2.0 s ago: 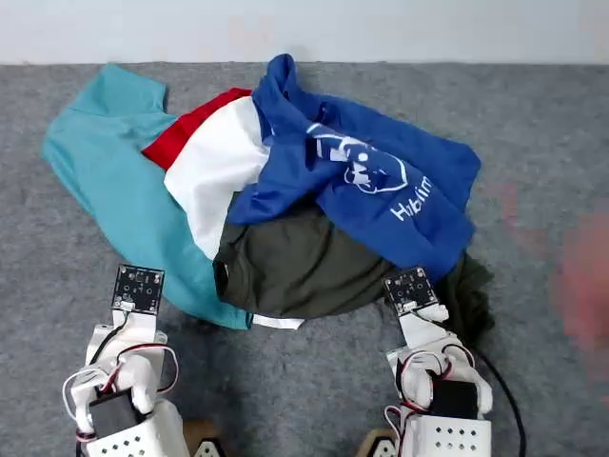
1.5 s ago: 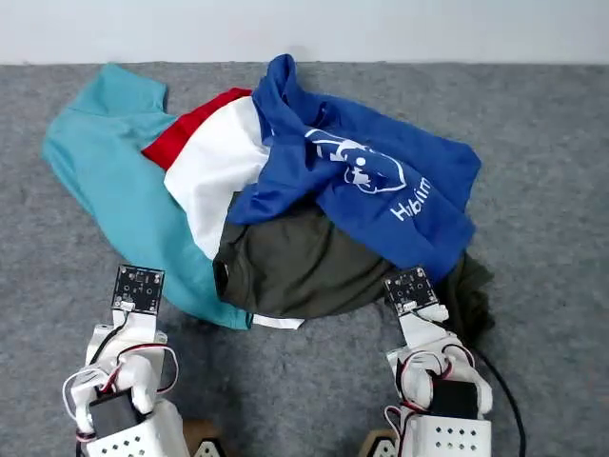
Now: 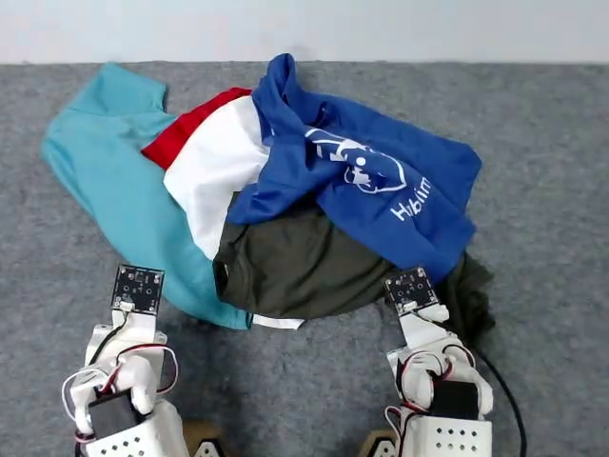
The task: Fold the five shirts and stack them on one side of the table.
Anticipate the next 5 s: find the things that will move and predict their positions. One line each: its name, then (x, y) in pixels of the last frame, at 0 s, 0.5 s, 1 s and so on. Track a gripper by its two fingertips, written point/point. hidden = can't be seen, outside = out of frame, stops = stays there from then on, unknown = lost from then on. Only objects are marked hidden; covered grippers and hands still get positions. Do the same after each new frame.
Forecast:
left gripper: (133, 328)/(143, 329) (111, 305)/(119, 306) (89, 282)/(96, 283) (58, 268)/(65, 268) (86, 293)/(94, 292) (88, 292)/(101, 328) (119, 267)/(181, 273) (219, 199)/(268, 206) outside outside outside
right gripper: (419, 328)/(428, 326) (419, 328)/(428, 326) (419, 328)/(428, 326) (419, 328)/(428, 326) (474, 276)/(485, 273) (509, 259)/(542, 255) (510, 266)/(546, 263) (496, 290)/(527, 291) (488, 303)/(516, 306) (484, 308)/(511, 311) (480, 312)/(506, 316)

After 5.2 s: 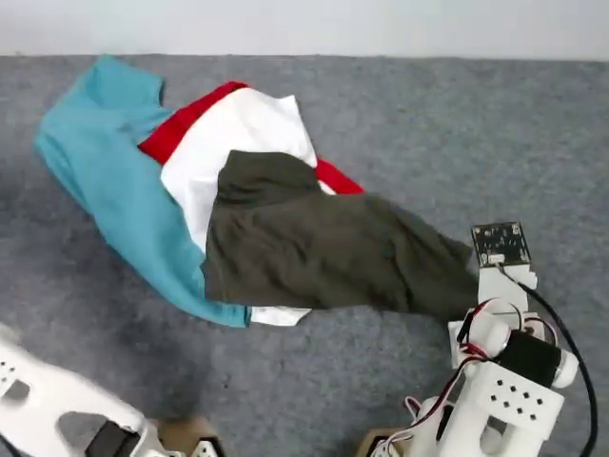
blue shirt with white print: hidden hidden (5, 181) (6, 201) (7, 236) (20, 252) (40, 257) stops
dark olive shirt: (324, 246) (324, 246) (324, 246) (324, 246) (324, 246) (324, 246) (324, 246) (285, 224) (247, 203) (177, 192) (55, 219)
left gripper: outside outside outside outside outside outside (67, 190)/(133, 175) (69, 141)/(115, 130) (72, 92)/(97, 85) (74, 52)/(82, 49) outside

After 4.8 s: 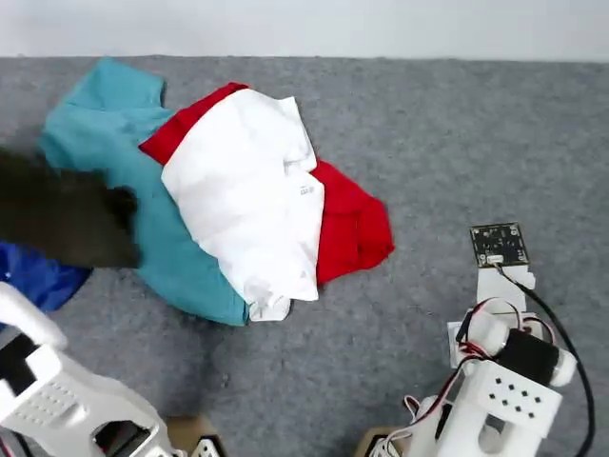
dark olive shirt: (55, 211) (55, 231) stops
white shirt: (253, 193) (253, 193) (253, 193) (253, 193) (252, 193) (239, 177) (159, 134) (6, 186) (17, 191) (25, 195) (27, 196)
left gripper: outside outside outside outside (224, 257)/(279, 256) (228, 230)/(239, 231) (141, 107)/(150, 105) outside outside (5, 109)/(56, 55) (122, 202)/(184, 182)

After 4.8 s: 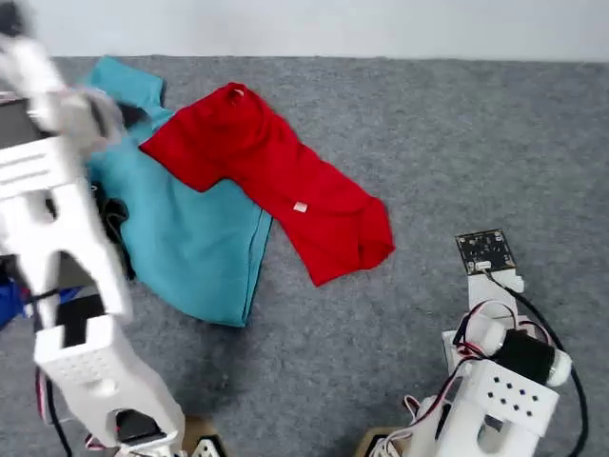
white shirt: (27, 196) (27, 196) (27, 196) (28, 199) (30, 202) (32, 208) (33, 215) stops
teal shirt: (152, 190) (152, 190) (141, 167) hidden hidden hidden (10, 205) stops
left gripper: (81, 148)/(147, 116) (184, 284)/(239, 281) (179, 202)/(188, 202) outside outside outside (0, 143)/(5, 69) (0, 130)/(4, 58) (0, 117)/(4, 47) (12, 155)/(36, 99) (35, 217)/(83, 179)
right gripper: (473, 320)/(499, 321) (473, 320)/(499, 321) (471, 322)/(497, 323) (471, 322)/(497, 323) (471, 322)/(497, 323) (471, 322)/(497, 323) (471, 322)/(497, 323) (439, 294)/(467, 287) (407, 266)/(438, 252) (377, 237)/(410, 216) (362, 230)/(389, 205)

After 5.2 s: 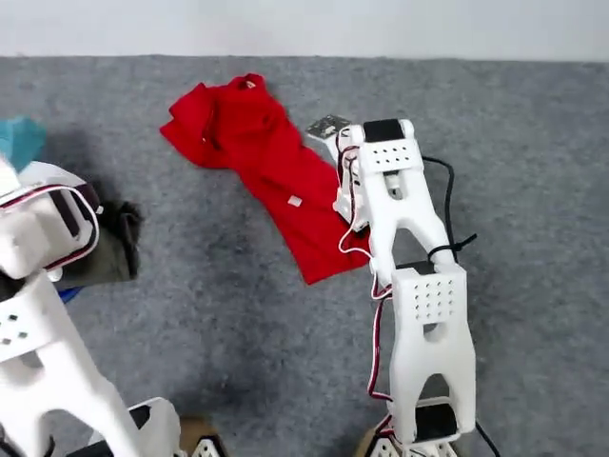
red shirt: (280, 174) (280, 174) (280, 174) (278, 174) (254, 174) (248, 231) (252, 259) (258, 275) (259, 278) (268, 271) (291, 255)
left gripper: (43, 228)/(93, 193) (55, 243)/(105, 214) (55, 243)/(105, 214) (55, 243)/(105, 214) (58, 247)/(108, 218) (59, 249)/(108, 221) (37, 273)/(82, 245) (10, 303)/(49, 273) outside outside outside
right gripper: (359, 234)/(383, 207) (312, 227)/(338, 198) (343, 230)/(365, 205) (344, 225)/(351, 219) (276, 244)/(283, 238) (284, 298)/(294, 289) (268, 282)/(282, 265) (240, 247)/(260, 220) (212, 252)/(226, 218) (221, 246)/(229, 212) (286, 207)/(294, 184)

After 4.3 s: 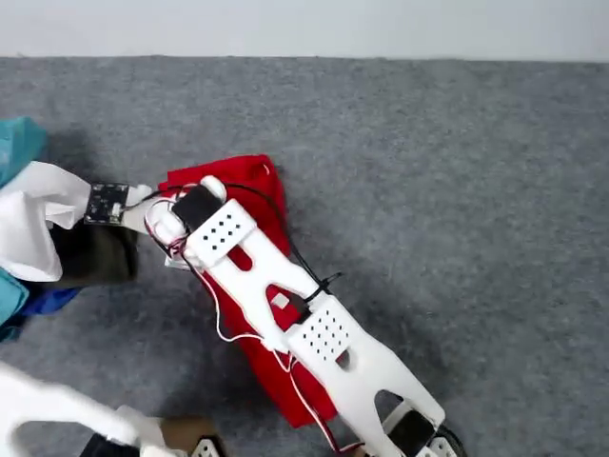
red shirt: (259, 278) (282, 261) (305, 245) (328, 228) (393, 234) (411, 235) (411, 235) (411, 235) (403, 235) (364, 234) (324, 232)
left gripper: outside outside outside outside (35, 278)/(84, 255) (158, 251)/(218, 243) (254, 266)/(297, 258) (316, 296)/(339, 280) (310, 287)/(322, 285) (249, 243)/(274, 237) (189, 198)/(227, 189)
right gripper: (195, 262)/(204, 223) (260, 223)/(268, 195) (325, 184)/(332, 168) (390, 145)/(397, 140) (516, 196)/(523, 190) (596, 228)/(607, 215) (570, 267)/(605, 247) (559, 276)/(598, 262) (553, 274)/(591, 259) (521, 261)/(560, 246) (489, 248)/(528, 232)

